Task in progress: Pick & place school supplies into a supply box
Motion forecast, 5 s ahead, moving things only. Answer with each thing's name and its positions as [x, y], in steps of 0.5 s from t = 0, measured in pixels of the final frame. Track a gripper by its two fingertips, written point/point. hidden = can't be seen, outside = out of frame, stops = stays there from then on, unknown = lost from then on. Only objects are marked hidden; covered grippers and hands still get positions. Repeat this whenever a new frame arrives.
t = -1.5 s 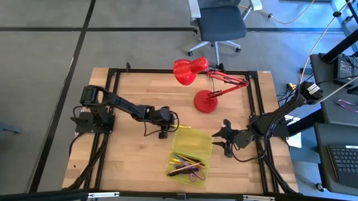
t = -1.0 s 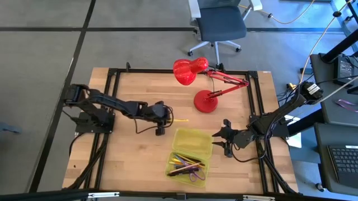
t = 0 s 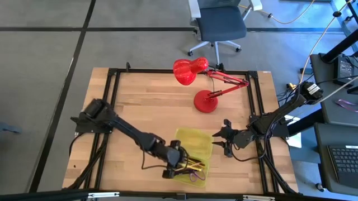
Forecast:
yellow pen: [190, 166] [189, 165] [187, 164] [185, 163] [183, 162] [181, 162] [180, 162] [180, 162] [180, 163] [180, 163] [177, 166]
robot's left gripper: [182, 163]/[182, 165] [179, 163]/[178, 165] [178, 160]/[178, 163] [179, 160]/[178, 163] [179, 150]/[178, 158] [165, 136]/[165, 143] [171, 135]/[170, 142] [172, 133]/[171, 140] stops
robot's right gripper: [212, 143]/[212, 137] [214, 147]/[214, 142] [218, 155]/[218, 150] [215, 157]/[215, 151] [213, 154]/[214, 149] [211, 150]/[212, 145] [209, 150]/[211, 145] [207, 143]/[208, 138] [206, 143]/[206, 137] [205, 142]/[205, 137] [200, 141]/[200, 136]

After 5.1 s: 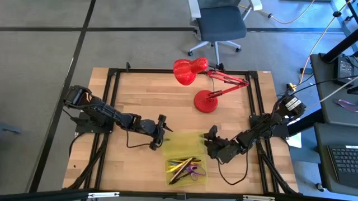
yellow pen: [177, 167] [176, 170] [175, 174] [175, 174] [175, 176] [176, 175] [175, 167] [174, 161] [172, 155] [171, 151] [170, 151]
translucent yellow supply box: [185, 159] [184, 164] [183, 170] [183, 175] [185, 177] [185, 176] [184, 171] [181, 165] [179, 160] [176, 157] [176, 157]
purple scissors: [192, 170] [192, 173] [191, 176] [191, 176] [191, 175] [191, 174] [190, 169] [188, 164] [186, 158] stops
pale wooden pencil: [180, 170] [179, 174] [178, 178] [178, 178] [178, 178] [178, 177] [178, 170] [176, 164] [174, 160] [172, 156] [171, 156]
robot's left gripper: [173, 132]/[171, 139] [173, 134]/[171, 142] [176, 143]/[173, 152] [178, 156]/[174, 165] [179, 171]/[175, 179] [178, 171]/[175, 179] [177, 165]/[174, 172] [174, 160]/[171, 166] [174, 155]/[170, 161] [173, 153]/[168, 160] [162, 135]/[160, 143]
robot's right gripper: [200, 141]/[199, 136] [201, 144]/[200, 139] [201, 149]/[200, 144] [204, 145]/[204, 140] [208, 146]/[210, 140] [207, 150]/[209, 144] stops

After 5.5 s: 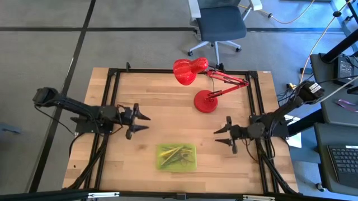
robot's left gripper: [151, 121]/[149, 128] [147, 109]/[147, 116] [144, 104]/[144, 111] stops
robot's right gripper: [215, 141]/[214, 135] [215, 131]/[215, 125] [219, 129]/[219, 123] [224, 127]/[223, 121] [227, 125]/[226, 119] stops

